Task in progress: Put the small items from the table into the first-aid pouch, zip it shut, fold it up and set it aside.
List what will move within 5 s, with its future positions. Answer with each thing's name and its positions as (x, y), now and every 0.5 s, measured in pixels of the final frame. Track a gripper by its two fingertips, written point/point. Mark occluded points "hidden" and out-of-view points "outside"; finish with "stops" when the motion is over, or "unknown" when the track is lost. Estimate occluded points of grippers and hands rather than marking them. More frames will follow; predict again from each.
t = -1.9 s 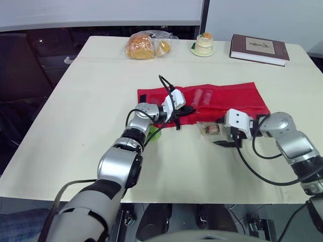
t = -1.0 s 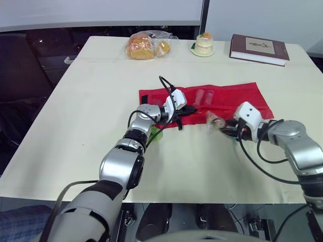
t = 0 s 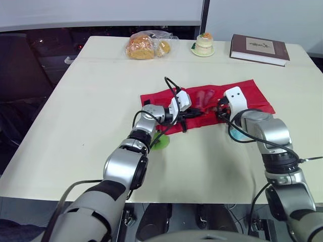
red first-aid pouch: (204, 107) (204, 108) (203, 108) (199, 109) (195, 109) (188, 109) (175, 109) (165, 109) stops
green ring zipper pull: (158, 141) (159, 144) (159, 146) (157, 144) (155, 142) (146, 140) (128, 138) (117, 136) stops
left gripper: (204, 113)/(202, 111) (203, 114)/(201, 112) (202, 114)/(200, 112) (195, 115)/(193, 113) (189, 116)/(187, 114) (178, 117)/(177, 115) (163, 117)/(161, 115) (153, 117)/(152, 113) (157, 118)/(156, 110) (176, 116)/(175, 110) (196, 113)/(195, 110)
right gripper: (215, 111)/(217, 107) (218, 114)/(220, 111) (221, 117)/(223, 114) (229, 121)/(232, 117) (237, 124)/(241, 121) (254, 134)/(265, 124) (274, 145)/(297, 125) (276, 146)/(301, 124) (268, 148)/(293, 125) (257, 148)/(282, 128) (247, 147)/(272, 130)

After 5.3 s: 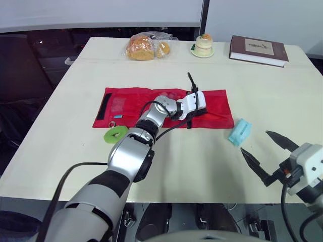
red first-aid pouch: (165, 108) (166, 107) (167, 107) (167, 107) (171, 109) (175, 110) (177, 111) (180, 112) (182, 113) stops
light blue packet: (240, 132) (241, 133) (241, 132) (246, 131) (236, 126) (227, 122) (227, 114) (229, 111) hidden hidden hidden
left gripper: (208, 112)/(206, 109) (209, 109)/(208, 107) (210, 109)/(209, 107) (211, 108)/(210, 106) (217, 110)/(216, 108) (223, 112)/(221, 110) (227, 111)/(225, 109) (230, 112)/(228, 110) (233, 113)/(231, 108) (229, 115)/(227, 106) (200, 124)/(200, 105)
right gripper: (240, 147)/(265, 131) (238, 135)/(263, 128) (229, 134)/(247, 132) (243, 137)/(248, 135) (234, 132)/(239, 130) (225, 126)/(231, 124) (220, 124)/(231, 120) (223, 123)/(230, 120) (237, 123)/(240, 121) (248, 124)/(253, 122) (244, 130)/(254, 128)

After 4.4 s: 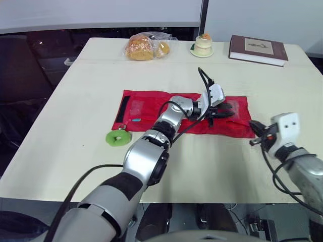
red first-aid pouch: (184, 114) (184, 114) (184, 114) (184, 115) (184, 115) (193, 115) (212, 118) (222, 120) (232, 122) (235, 123) (235, 123)
green ring zipper pull: (119, 138) (119, 138) (119, 138) (119, 138) (118, 138) (125, 141) (140, 145) (152, 147) (163, 149) (168, 150) (170, 150)
left gripper: (235, 113)/(233, 106) (205, 122)/(205, 105) (180, 130)/(181, 105) (177, 130)/(177, 104) (178, 128)/(177, 103) (178, 129)/(177, 103) (177, 129)/(175, 107) (174, 127)/(172, 113) (171, 126)/(170, 120) (172, 125)/(171, 123) (175, 124)/(174, 123)
right gripper: (249, 123)/(253, 120) (245, 129)/(254, 127) (255, 136)/(268, 132) (272, 133)/(288, 129) (249, 129)/(265, 127) (252, 134)/(261, 131) (271, 136)/(276, 131) (267, 141)/(278, 129) (264, 146)/(279, 126) (251, 150)/(267, 125) (232, 153)/(246, 124)

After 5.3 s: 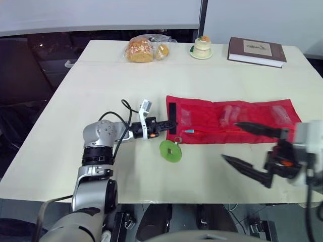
red first-aid pouch: (235, 123) (237, 121) (237, 120) (237, 121) (232, 120) (224, 118) (213, 119) (194, 117) (197, 117) (195, 117) (193, 118)
green ring zipper pull: (171, 151) (172, 149) (170, 147) (184, 142) (232, 137) (292, 134) (302, 129) (278, 126) (282, 128) (279, 127) (273, 125)
left gripper: (178, 124)/(176, 123) (179, 124)/(178, 122) (179, 124)/(178, 122) (179, 124)/(177, 123) (173, 124)/(171, 122) (163, 123)/(162, 121) (153, 124)/(152, 123) (134, 125)/(133, 124) (132, 125)/(124, 116) (156, 121)/(153, 105) (175, 118)/(176, 94)
right gripper: (221, 155)/(234, 124) (185, 163)/(193, 138) (169, 158)/(173, 145) (187, 147)/(189, 142) (235, 142)/(237, 137) (295, 139)/(297, 136) (305, 133)/(307, 130) (281, 137)/(304, 134) (254, 142)/(274, 140) (250, 133)/(262, 133) (246, 126)/(251, 127)

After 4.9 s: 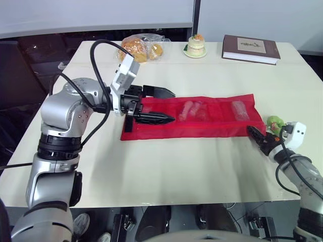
red first-aid pouch: (192, 117) (195, 118) (198, 118) (201, 118) (199, 118) (197, 119) (196, 119) (198, 119) (192, 124) (178, 122) (183, 118)
green ring zipper pull: (277, 126) (261, 120) (246, 115) (230, 110) (214, 119) (199, 128) (183, 137) (186, 138) (182, 143) (164, 140) (170, 140)
left gripper: (175, 119)/(176, 95) (176, 116)/(176, 91) (177, 113)/(177, 87) (178, 109)/(178, 83) (169, 114)/(169, 96) (161, 119)/(159, 109) (152, 124)/(150, 122) (160, 126)/(158, 125) (153, 138)/(152, 136) (139, 125)/(138, 123) (159, 118)/(159, 116)
right gripper: (247, 127)/(253, 127) (239, 126)/(244, 125) (230, 125)/(235, 123) (222, 124)/(226, 121) (222, 126)/(228, 115) (222, 128)/(231, 109) (222, 130)/(234, 103) (219, 130)/(227, 100) (217, 130)/(226, 100) (210, 126)/(219, 102) (209, 129)/(216, 112)

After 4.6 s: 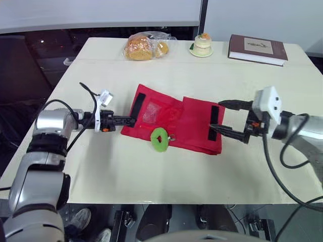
red first-aid pouch: (175, 120) (185, 118) (195, 115) (204, 115) (209, 120) (210, 126) (211, 126) (211, 127) (213, 129) (213, 129) (212, 131)
green ring zipper pull: (159, 139) (172, 140) (185, 141) (196, 144) (201, 153) (202, 156) (202, 153) (200, 156) stops
left gripper: (136, 122)/(135, 119) (165, 117)/(164, 115) (195, 113)/(194, 110) (219, 111)/(217, 109) (221, 119)/(219, 116) (229, 130)/(222, 120) (231, 132)/(227, 120) (236, 123)/(235, 120) (236, 143)/(234, 141) (237, 126)/(235, 123) (226, 108)/(224, 106)
right gripper: (209, 126)/(218, 103) (209, 130)/(216, 114) (209, 134)/(214, 125) (219, 136)/(222, 132) (259, 132)/(263, 126) (264, 145)/(281, 124) stops

